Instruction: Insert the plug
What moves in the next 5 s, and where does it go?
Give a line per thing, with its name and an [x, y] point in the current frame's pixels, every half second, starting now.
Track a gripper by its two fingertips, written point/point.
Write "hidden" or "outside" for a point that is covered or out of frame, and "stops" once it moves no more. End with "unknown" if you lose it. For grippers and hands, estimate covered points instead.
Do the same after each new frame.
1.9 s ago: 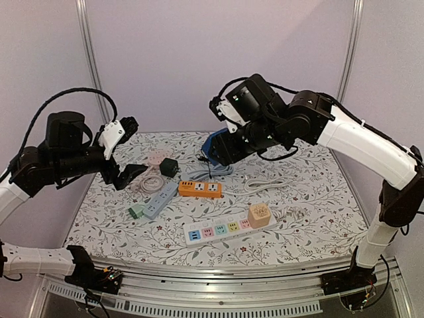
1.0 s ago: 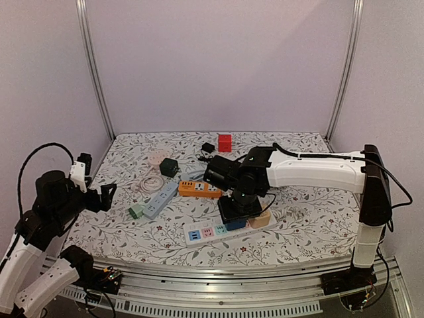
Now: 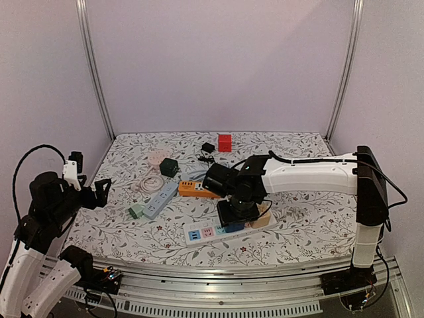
blue cube adapter: [233, 219] [235, 221] [236, 218] [237, 219] [237, 220] [240, 216] [239, 220] [239, 221] [242, 221] stops
white power strip with coloured sockets: [230, 229] [234, 229] [234, 229] [234, 229] [234, 229] [236, 229] [236, 229] stops
beige cube adapter: [259, 215] [264, 215] [264, 215] [264, 215] [264, 215] [265, 215] [265, 215] stops
robot's right gripper: [225, 223]/[243, 219] [228, 223]/[246, 218] [229, 220]/[246, 215] [230, 224]/[248, 219] [230, 223]/[248, 220] [232, 218]/[249, 214] [232, 224]/[250, 220] [232, 224]/[249, 220] [235, 224]/[252, 219] stops

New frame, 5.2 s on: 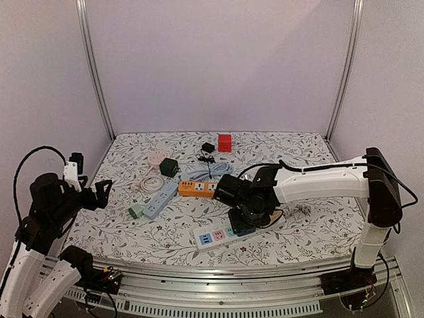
dark green cube adapter: [169, 168] [169, 168] [169, 168] [169, 168] [169, 168] [169, 168] [169, 168] [169, 168] [171, 168] [165, 136] [165, 131]
robot's left gripper: [88, 178]/[111, 182] [88, 179]/[111, 182] [87, 178]/[111, 182] [88, 178]/[111, 181] [117, 143]/[136, 149] [157, 162]/[172, 173] [165, 159]/[177, 168] [160, 162]/[173, 172] [164, 164]/[172, 170] [160, 149]/[168, 158] [148, 105]/[151, 127]
robot's right gripper: [238, 228]/[255, 223] [239, 230]/[255, 225] [237, 226]/[257, 217] [236, 207]/[259, 197] [250, 177]/[274, 172] [246, 179]/[272, 172] [246, 181]/[273, 174] [246, 181]/[273, 174] [246, 181]/[272, 174] [247, 181]/[273, 173] [249, 146]/[274, 141]

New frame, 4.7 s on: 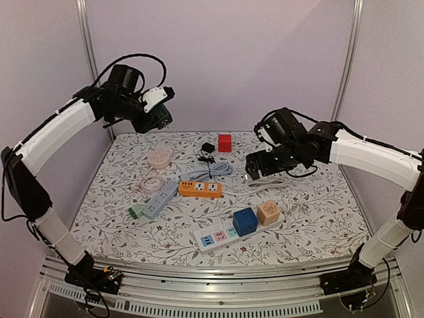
dark green cube adapter: [160, 117] [170, 143] [183, 159] [185, 167] [191, 174] [190, 169] [187, 169] [187, 168] [187, 159] [185, 141] [198, 162]
robot's left gripper: [152, 112]/[159, 125] [163, 131]/[162, 152] [178, 149]/[174, 165] [179, 149]/[175, 165] [167, 139]/[167, 182] [178, 157]/[178, 202] [180, 159]/[181, 196] [181, 161]/[182, 187] [175, 149]/[182, 173] [170, 131]/[180, 154] [171, 133]/[181, 156]
robot's right gripper: [247, 170]/[273, 163] [243, 135]/[266, 131] [183, 154]/[203, 142] [177, 167]/[191, 155] [189, 185]/[197, 171] [189, 180]/[189, 158] [189, 184]/[187, 160] [189, 185]/[187, 161] [184, 170]/[197, 139] [173, 131]/[197, 128] [175, 138]/[189, 136]

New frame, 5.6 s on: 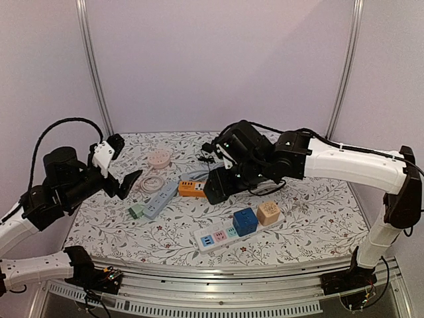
dark green cube adapter: [215, 190] [219, 222] [220, 229] [220, 229] [222, 230] [224, 231] stops
robot's left gripper: [118, 149]/[141, 171] [86, 171]/[110, 172] [81, 173]/[105, 172] stops
robot's right gripper: [208, 189]/[224, 185] [209, 222]/[225, 217] [210, 230]/[226, 224] [211, 229]/[227, 224] [209, 229]/[225, 223] [216, 232]/[231, 224] [216, 234]/[231, 227] [219, 240]/[234, 232] [217, 237]/[231, 228] [207, 236]/[229, 214] [213, 255]/[200, 228]

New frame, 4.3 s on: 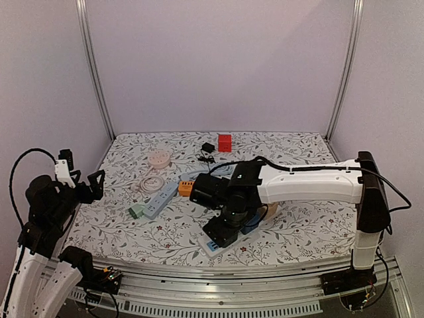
blue cube adapter: [248, 220] [248, 220] [247, 219] [247, 217] [267, 206] [297, 201] [307, 201] stops
white power strip with coloured sockets: [240, 230] [240, 229] [240, 229] [241, 227] [262, 216] [291, 208] [301, 207] stops
beige cube adapter: [266, 208] [266, 208] [266, 208] [267, 206] [288, 198] [318, 197] [329, 198] [329, 198] hidden hidden [329, 198]
dark green cube adapter: [225, 233] [225, 233] [225, 233] [225, 229] [245, 215] [274, 204] [285, 202] stops
orange power strip: [200, 189] hidden hidden [200, 189] [200, 189] [200, 189] [200, 189] [200, 189] [200, 189] [200, 189] [203, 203]
robot's left gripper: [81, 172]/[104, 172] [81, 172]/[104, 172] [81, 172]/[104, 172] [82, 172]/[104, 172] [82, 172]/[104, 172] [82, 172]/[104, 172] [88, 166]/[110, 168] [119, 157]/[133, 166] [137, 176]/[152, 187] [136, 186]/[151, 197] [132, 190]/[145, 202]
robot's right gripper: [216, 240]/[237, 222] [211, 251]/[212, 221] [214, 255]/[196, 233] [222, 249]/[205, 229] [243, 230]/[234, 211] [283, 219]/[279, 200] [258, 189]/[259, 165] [229, 156]/[244, 139] [209, 202]/[220, 183] [212, 198]/[220, 178] [216, 207]/[218, 197]

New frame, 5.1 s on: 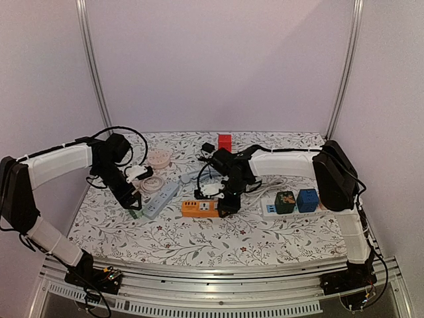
orange power strip: [205, 209] [206, 219] [207, 222] stops
light green plug: [136, 211] [136, 211] hidden hidden [147, 124] [164, 128] [170, 133] [172, 134] [188, 161] [225, 203] [223, 215]
robot's left gripper: [129, 195]/[140, 209] [127, 208]/[136, 223] [134, 209]/[138, 217] [119, 174]/[125, 183] [148, 122]/[152, 134] [161, 128]/[164, 142] [165, 129]/[168, 143] [164, 127]/[168, 141] [149, 119]/[157, 149] [106, 167]/[121, 187] [105, 179]/[122, 194]
robot's right gripper: [221, 216]/[222, 206] [227, 232]/[225, 214] [221, 218]/[223, 197] [216, 183]/[227, 168] [179, 131]/[194, 133] [163, 129]/[173, 137] [169, 119]/[173, 126] [167, 128]/[169, 132] [188, 155]/[192, 155] [225, 205]/[224, 199] [224, 218]/[222, 213]

